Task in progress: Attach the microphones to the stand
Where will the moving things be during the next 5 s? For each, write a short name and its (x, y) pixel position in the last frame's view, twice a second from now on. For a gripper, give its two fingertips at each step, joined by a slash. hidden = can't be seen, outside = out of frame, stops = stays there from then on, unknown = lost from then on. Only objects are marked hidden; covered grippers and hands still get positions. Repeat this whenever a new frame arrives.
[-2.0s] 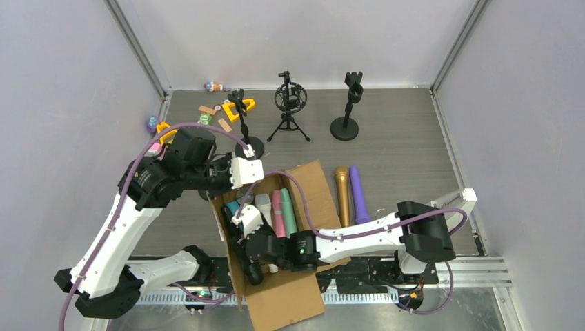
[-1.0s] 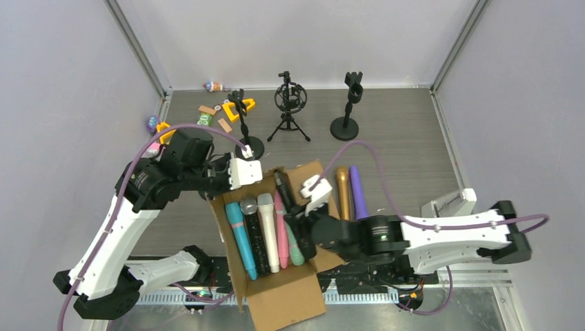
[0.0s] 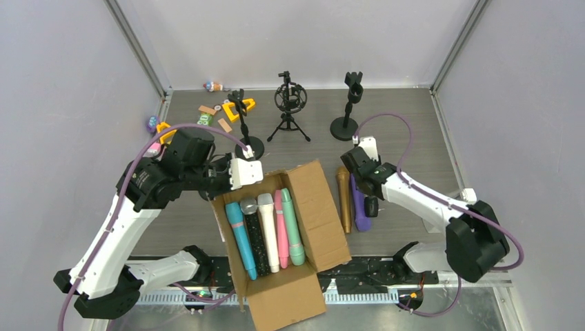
all-black microphone: (368, 187) (367, 194) (374, 199) (389, 194) (397, 192) (402, 191) stops
black microphone with silver head: (255, 237) (255, 237) (255, 237) (255, 237) (254, 237) (253, 236) (249, 235) (249, 234) (253, 234) (274, 226) (324, 197)
robot's right gripper: (366, 181)/(376, 180) (362, 190)/(372, 188) (359, 196)/(378, 193) (304, 181)/(324, 172) (259, 245)/(272, 233) (249, 241)/(260, 232) (237, 238)/(254, 225) (243, 231)/(254, 224) (248, 230)/(256, 225) (261, 227)/(271, 220) (317, 195)/(328, 191)

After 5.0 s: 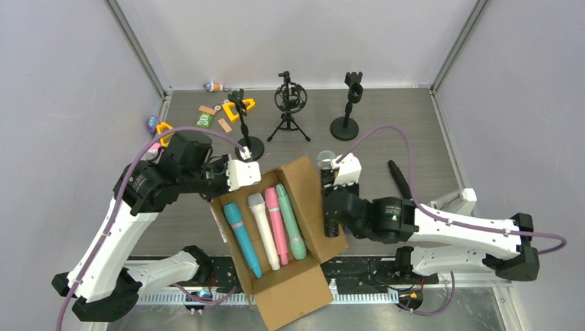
black microphone with silver head: (329, 194) (362, 188) (365, 196) (366, 199) stops
mint green microphone: (291, 221) (285, 224) (285, 224) (285, 224) (285, 224) (284, 224) (282, 224) (287, 216) (318, 196) (359, 186) (360, 189)
white microphone: (263, 231) (257, 235) stops
robot's right gripper: (323, 191)/(335, 188) (359, 182)/(369, 180) (362, 192)/(371, 190) (358, 187)/(378, 183) (303, 199)/(321, 190) (266, 231)/(281, 220) (275, 229)/(290, 221) (281, 230)/(290, 225) (314, 192)/(325, 188) (356, 194)/(366, 193) (354, 196)/(364, 195)

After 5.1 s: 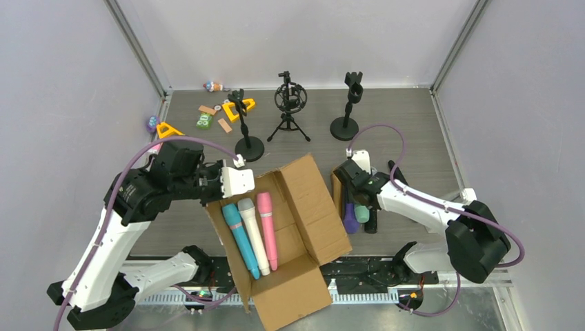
black microphone with silver head: (370, 199) (379, 200) (388, 202) stops
mint green microphone: (360, 190) (366, 195) (372, 196) stops
pink microphone: (268, 230) (268, 230) (268, 230) (267, 229) (265, 228) (283, 219) (347, 184) (356, 191) (358, 200) (358, 205) (358, 205)
robot's right gripper: (355, 196)/(365, 195) (352, 198)/(371, 196) (321, 175)/(342, 169) (265, 235)/(283, 222) (263, 226)/(275, 219) (272, 219)/(282, 213) (341, 178)/(351, 177) (349, 190)/(359, 189) (353, 197)/(363, 196) (348, 187)/(366, 185) (303, 187)/(326, 179)

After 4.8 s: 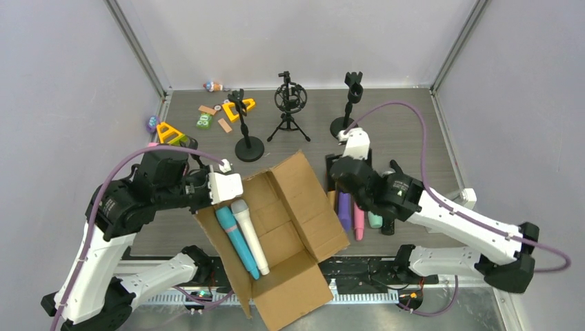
white microphone: (250, 237) (250, 237) (250, 237) (261, 232) (280, 223) (340, 173) (317, 187) (317, 195) (317, 198) (318, 201) (325, 207)
robot's right gripper: (329, 173)/(352, 169) (267, 226)/(289, 210) (252, 241)/(269, 227) (246, 233)/(262, 222) (271, 221)/(281, 214) (332, 163)/(344, 162) (310, 185)/(320, 183) (305, 193)/(315, 191) (306, 196)/(316, 195) (312, 197)/(322, 197) (317, 197)/(334, 195)

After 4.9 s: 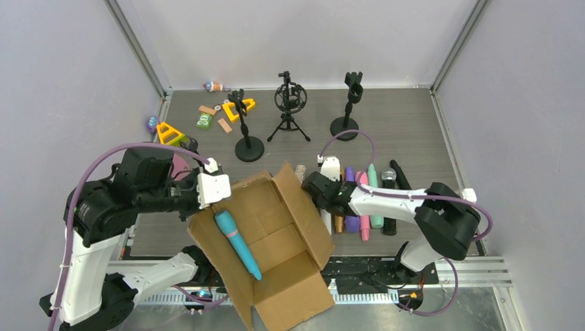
cardboard box: (263, 240) (266, 240) (267, 238) (267, 237) (266, 237) (266, 238) (266, 236) (265, 239) (261, 227) (248, 229) (238, 233)
blue microphone: (238, 245) (237, 245) (236, 244) (236, 243) (236, 244) (236, 244) (237, 243) (257, 233) (339, 194) (347, 192) (319, 198)
robot's left gripper: (222, 198)/(222, 199) (223, 199)/(223, 199) (221, 196)/(221, 197) (219, 195)/(219, 196) (219, 197)/(219, 197) (217, 198)/(217, 198) (218, 197)/(218, 198) (218, 198)/(218, 199) (219, 201)/(219, 202) (191, 207)/(191, 208) (177, 202)/(177, 203)
robot's right gripper: (318, 198)/(332, 197) (305, 182)/(330, 176) (301, 205)/(329, 190) (262, 215)/(286, 193) (231, 254)/(251, 229) (234, 252)/(251, 234) (240, 243)/(250, 235) (249, 241)/(258, 233) (323, 192)/(334, 188) (344, 193)/(355, 191) (306, 202)/(316, 200)

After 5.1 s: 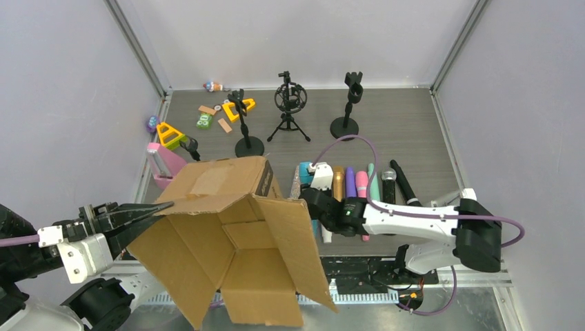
cardboard box: (236, 233) (236, 222) (240, 222) (246, 216) (243, 162) (231, 51) (199, 14) (162, 31) (174, 80) (179, 78) (179, 78)
blue microphone: (310, 198) (307, 206) (309, 210) hidden hidden (291, 216) stops
glittery rose-gold microphone: (294, 198) (293, 197) (286, 196) (280, 195) hidden (269, 192) stops
robot's left gripper: (177, 203)/(178, 204) (178, 198)/(178, 199) (183, 196)/(184, 197) (200, 188)/(201, 189) (192, 139)/(193, 140) outside outside outside (143, 11)/(178, 36) (160, 114)/(195, 136) (144, 150)/(182, 167)
robot's right gripper: (302, 203)/(313, 201) (302, 209)/(312, 208) (298, 210)/(318, 207) (341, 155)/(362, 147) (338, 170)/(358, 154) (338, 164)/(364, 153) (330, 169)/(357, 158) (327, 175)/(353, 163) (327, 176)/(353, 164) (293, 186)/(317, 169) (213, 178)/(231, 155)

